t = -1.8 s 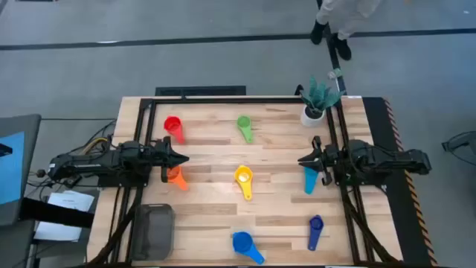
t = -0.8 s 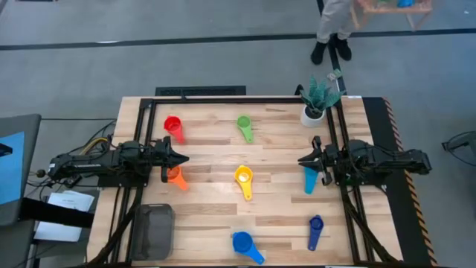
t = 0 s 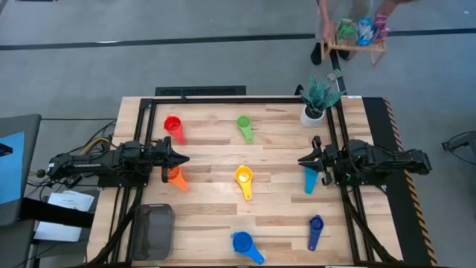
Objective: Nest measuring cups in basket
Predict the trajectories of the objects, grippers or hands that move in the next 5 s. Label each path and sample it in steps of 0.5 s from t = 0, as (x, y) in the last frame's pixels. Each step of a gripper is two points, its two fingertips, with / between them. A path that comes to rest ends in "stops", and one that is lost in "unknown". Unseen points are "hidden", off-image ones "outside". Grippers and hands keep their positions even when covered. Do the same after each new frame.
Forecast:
robot's left gripper: (189, 159)/(189, 159) (189, 159)/(189, 159) (189, 156)/(189, 156) (184, 136)/(184, 136) (184, 137)/(184, 137) (184, 138)/(184, 138) (182, 134)/(182, 134) (180, 131)/(180, 131) (183, 136)/(185, 139) (189, 140)/(191, 143) (179, 124)/(181, 126)
robot's right gripper: (298, 164)/(298, 161) (298, 164)/(298, 161) (297, 156)/(297, 152) (299, 150)/(300, 146) (303, 136)/(303, 133) (293, 140)/(293, 138) (288, 140)/(288, 137) (289, 130)/(293, 120) (285, 129)/(290, 121) (264, 143)/(268, 137) (244, 143)/(248, 137)

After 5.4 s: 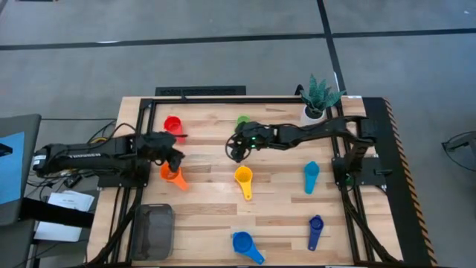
orange measuring cup: (173, 174) (173, 174) (173, 174) (173, 174) (173, 174) (174, 173) (176, 171) (189, 167) (204, 164) (219, 160) (225, 155)
robot's left gripper: (183, 154)/(185, 156) (177, 163)/(178, 166) (166, 180)/(167, 183) (170, 188)/(171, 192) (175, 186)/(176, 189) (176, 184)/(177, 188) (176, 184)/(177, 187) (179, 169)/(181, 172) (180, 163)/(182, 166) (181, 155)/(183, 158) (181, 154)/(183, 157)
robot's right gripper: (226, 145)/(231, 139) (198, 163)/(201, 157) (182, 177)/(186, 169) (181, 183)/(183, 175) (181, 186)/(183, 179) (182, 185)/(183, 181) (184, 182)/(184, 182) (188, 173)/(188, 173) (213, 157)/(213, 156) (229, 169)/(229, 168) (230, 166)/(230, 166)

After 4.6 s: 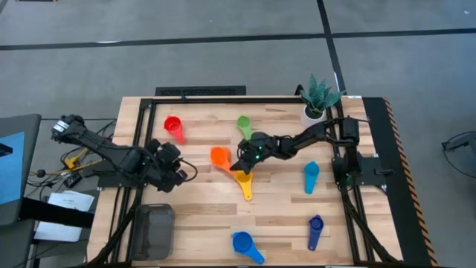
robot's left gripper: (181, 155)/(183, 158) (181, 154)/(183, 157) (179, 154)/(182, 156) (176, 153)/(179, 156) (177, 152)/(180, 155) (180, 146)/(183, 149) (176, 132)/(179, 135) (158, 124)/(162, 126) (142, 126)/(145, 127) (157, 132)/(160, 132) (162, 137)/(165, 136)
robot's right gripper: (229, 168)/(229, 168) (230, 167)/(231, 166) (231, 169)/(234, 167) (233, 166)/(235, 164) (241, 155)/(245, 151) (238, 146)/(243, 141) (209, 129)/(214, 124) (185, 126)/(189, 120) (185, 130)/(192, 126) stops

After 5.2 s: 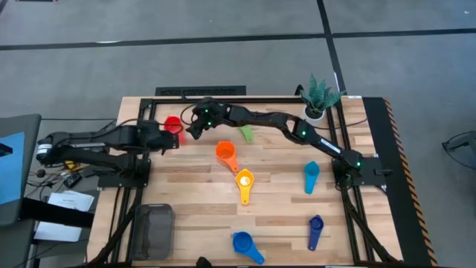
red measuring cup: (174, 128) (174, 128) (174, 128) (174, 127) (179, 123) (194, 113) (199, 117) (210, 122) (217, 131) (220, 140) (223, 149)
robot's left gripper: (164, 139)/(167, 139) (166, 137)/(170, 137) (173, 141)/(180, 138) (179, 136)/(184, 134) (187, 131)/(187, 131) (199, 125)/(199, 125) (204, 129)/(204, 129) (205, 130)/(205, 131) (197, 134)/(199, 136) stops
robot's right gripper: (185, 129)/(191, 123) (187, 124)/(194, 121) (199, 98)/(206, 94) (202, 96)/(210, 92) (206, 101)/(213, 97) (206, 105)/(213, 100) (202, 110)/(209, 103) (208, 109)/(208, 108) (223, 133)/(224, 133) (224, 144)/(224, 144) (225, 142)/(226, 142)

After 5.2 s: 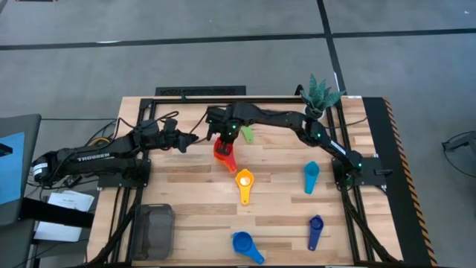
bright blue measuring cup: (246, 246) (246, 246) (246, 246) (246, 246) (246, 246) (246, 246) (246, 246) (247, 243) (242, 229) (231, 197) (224, 170)
robot's left gripper: (196, 135)/(198, 136) (196, 135)/(198, 136) (196, 134)/(198, 136) (197, 132)/(199, 133) (197, 132)/(199, 135) (196, 144)/(198, 147) (196, 145)/(197, 148) (195, 147)/(197, 150) (195, 147)/(197, 149) stops
robot's right gripper: (224, 143)/(225, 142) (223, 145)/(225, 140) (229, 133)/(233, 125) (242, 136)/(247, 130) (243, 175)/(249, 168) (241, 221)/(244, 211) (244, 239)/(247, 227) (244, 232)/(245, 228) (241, 217)/(241, 216) (232, 177)/(232, 177) (226, 162)/(226, 162)

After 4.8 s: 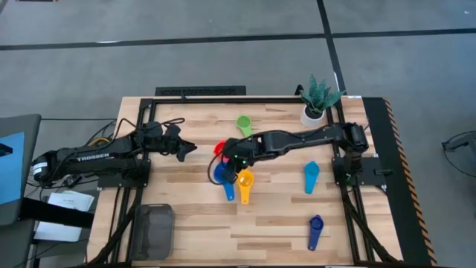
bright blue measuring cup: (225, 178) (223, 158) (222, 145) (225, 152) stops
robot's left gripper: (195, 144)/(197, 146) (194, 140)/(196, 142) (194, 140)/(196, 142) (193, 140)/(196, 141) (193, 140)/(195, 141) (192, 139)/(195, 140) (192, 139)/(195, 140) (192, 140)/(195, 141) (192, 146)/(195, 147) (200, 154)/(203, 155) (204, 152)/(207, 153)
robot's right gripper: (227, 167)/(227, 166) (222, 151)/(222, 151) (228, 137)/(228, 137) (226, 145)/(226, 144) (228, 142)/(228, 141) (227, 142)/(228, 142) (226, 144)/(230, 141) (227, 143)/(232, 139) (244, 146)/(246, 143) (235, 144)/(236, 143) (242, 130)/(244, 128)

